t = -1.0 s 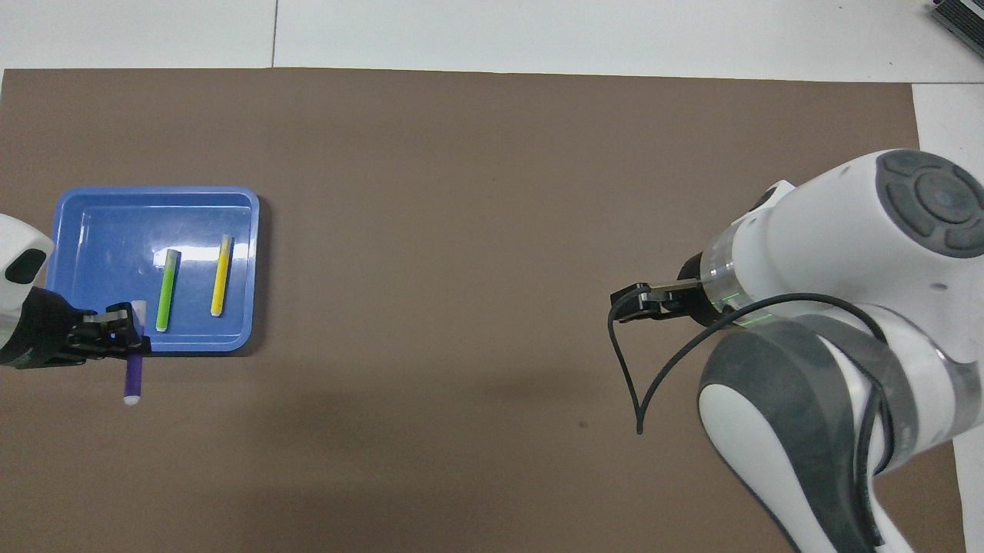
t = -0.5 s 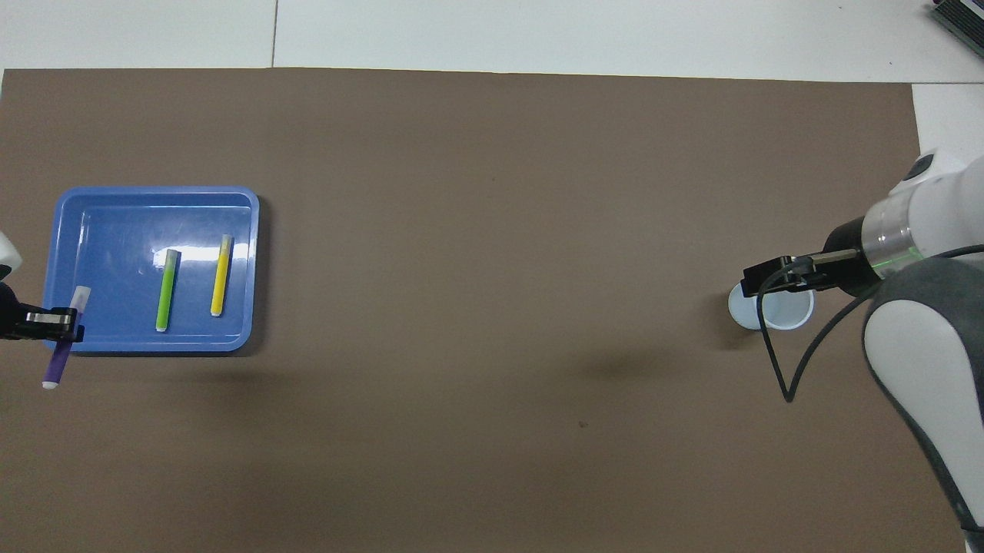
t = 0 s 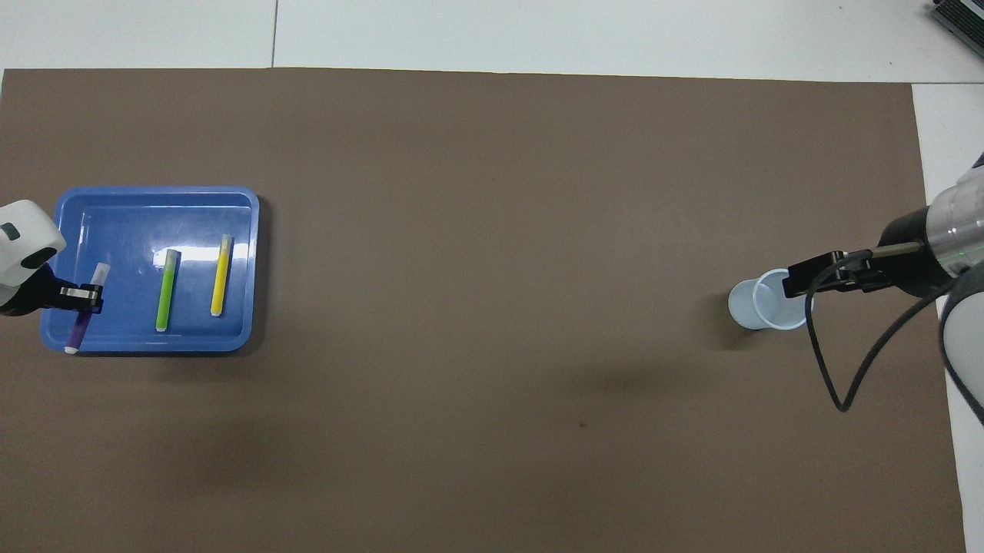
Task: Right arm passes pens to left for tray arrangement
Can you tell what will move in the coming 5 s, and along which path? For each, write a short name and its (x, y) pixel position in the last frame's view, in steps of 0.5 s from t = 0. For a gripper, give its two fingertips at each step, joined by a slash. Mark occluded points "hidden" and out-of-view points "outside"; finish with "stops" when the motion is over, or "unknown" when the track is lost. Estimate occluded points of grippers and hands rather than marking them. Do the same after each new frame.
purple pen: (86, 309) (97, 296) (110, 289) (119, 284) stops
robot's left gripper: (92, 304)/(80, 303) (101, 292)/(89, 291) (119, 281)/(108, 280) (129, 280)/(104, 278) (124, 269)/(64, 263) (94, 243)/(25, 236) (106, 224)/(28, 222) (109, 221)/(25, 222) (115, 259)/(22, 255) (104, 268)/(16, 270) (111, 271)/(24, 274)
robot's right gripper: (863, 283)/(790, 289) (863, 278)/(790, 285) (866, 267)/(792, 274) (867, 266)/(792, 273) (869, 266)/(794, 273) (869, 265)/(794, 272) (878, 262)/(802, 269) (885, 261)/(808, 268) stops

